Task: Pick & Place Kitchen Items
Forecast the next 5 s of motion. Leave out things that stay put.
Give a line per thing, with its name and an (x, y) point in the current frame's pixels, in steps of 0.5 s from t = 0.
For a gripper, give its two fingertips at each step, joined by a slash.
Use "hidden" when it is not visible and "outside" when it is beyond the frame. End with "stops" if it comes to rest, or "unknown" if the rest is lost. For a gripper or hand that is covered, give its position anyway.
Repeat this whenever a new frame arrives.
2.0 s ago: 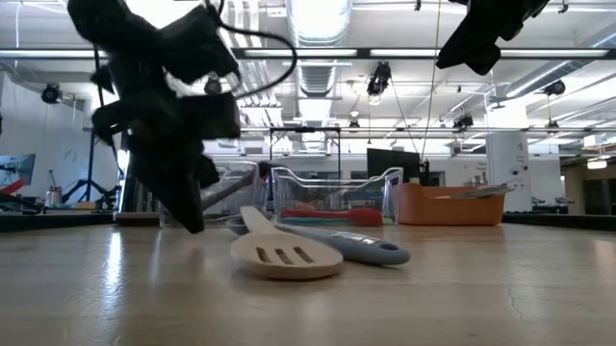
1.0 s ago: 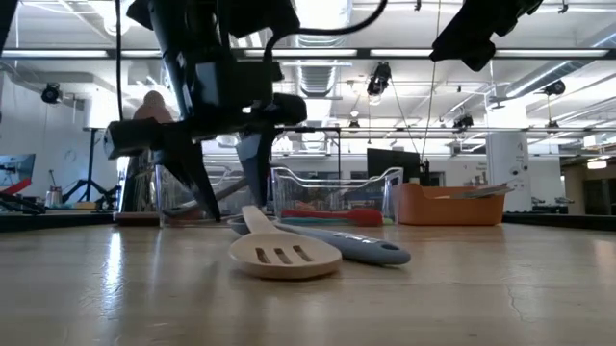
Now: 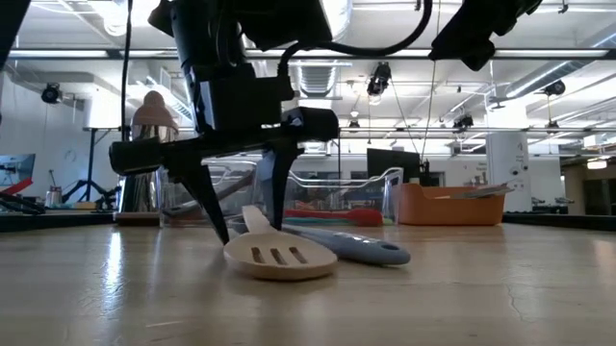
wooden slotted spoon: (272, 245) (263, 247) (282, 186) (301, 124) (303, 85) (277, 77) (255, 92) (246, 133) (231, 158) (221, 183) (221, 192)
robot's left gripper: (271, 239)/(224, 252) (265, 258)/(235, 264) (262, 251)/(243, 255) (247, 194)/(229, 196) (299, 82)/(293, 82) (281, 39)/(284, 37) (261, 82)/(266, 80) (247, 132)/(253, 131) (235, 155)/(240, 154) (234, 161)/(240, 159) (235, 180)/(241, 179)

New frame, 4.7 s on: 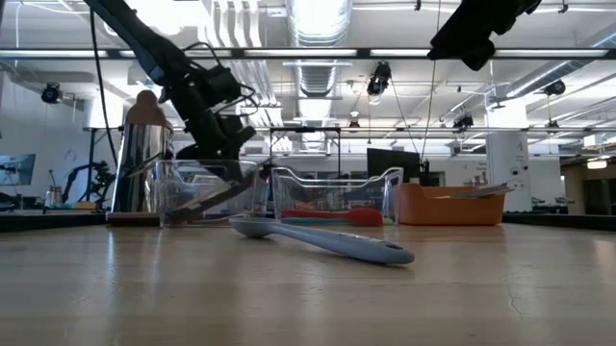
robot's left gripper: (233, 178)/(239, 176) (231, 178)/(243, 176) (248, 132)/(264, 120) (257, 96)/(272, 78) (279, 74)/(273, 52) (290, 132)/(248, 134) (273, 137)/(289, 126) (267, 156)/(305, 133) (254, 222)/(303, 200) (242, 254)/(295, 237) (232, 277)/(268, 270)
robot's right gripper: (432, 47)/(430, 57) (433, 49)/(431, 58) (433, 49)/(431, 58) (427, 45)/(426, 54) (427, 48)/(426, 56) (427, 46)/(425, 56) (427, 47)/(425, 55) (432, 73)/(431, 78) (442, 93)/(443, 93) stops

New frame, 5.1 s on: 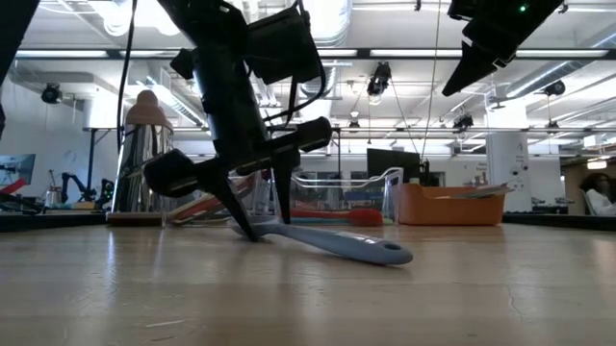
gray serving spoon: (322, 240) (290, 240) (201, 243) (203, 197) (205, 151) (225, 104) (234, 115) (234, 147) (226, 178) (220, 191) (219, 191)
robot's left gripper: (225, 291)/(258, 285) (216, 278)/(241, 275) (203, 279)/(213, 279) (225, 248)/(232, 247) (258, 150)/(263, 146) (251, 89)/(254, 86) (240, 92)/(243, 92) (246, 139)/(249, 139) (247, 166)/(250, 166) (242, 166)/(251, 166) (249, 114)/(260, 110)

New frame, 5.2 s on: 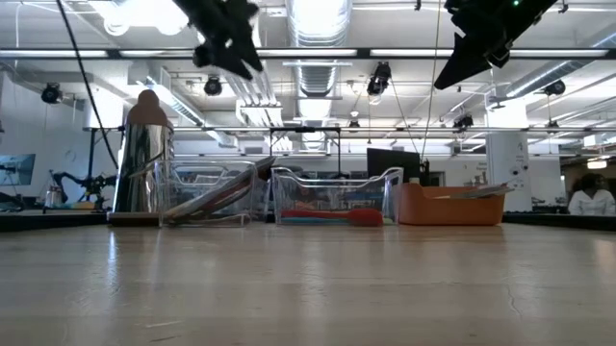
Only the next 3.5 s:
robot's left gripper: (250, 80)/(260, 73) (224, 26)/(226, 14) (199, 42)/(192, 27) (172, 69)/(160, 55) (162, 98)/(150, 88) (164, 107)/(152, 96) stops
robot's right gripper: (436, 87)/(438, 88) (444, 85)/(444, 86) (463, 68)/(463, 69) (486, 54)/(486, 54) (485, 73)/(485, 73) stops

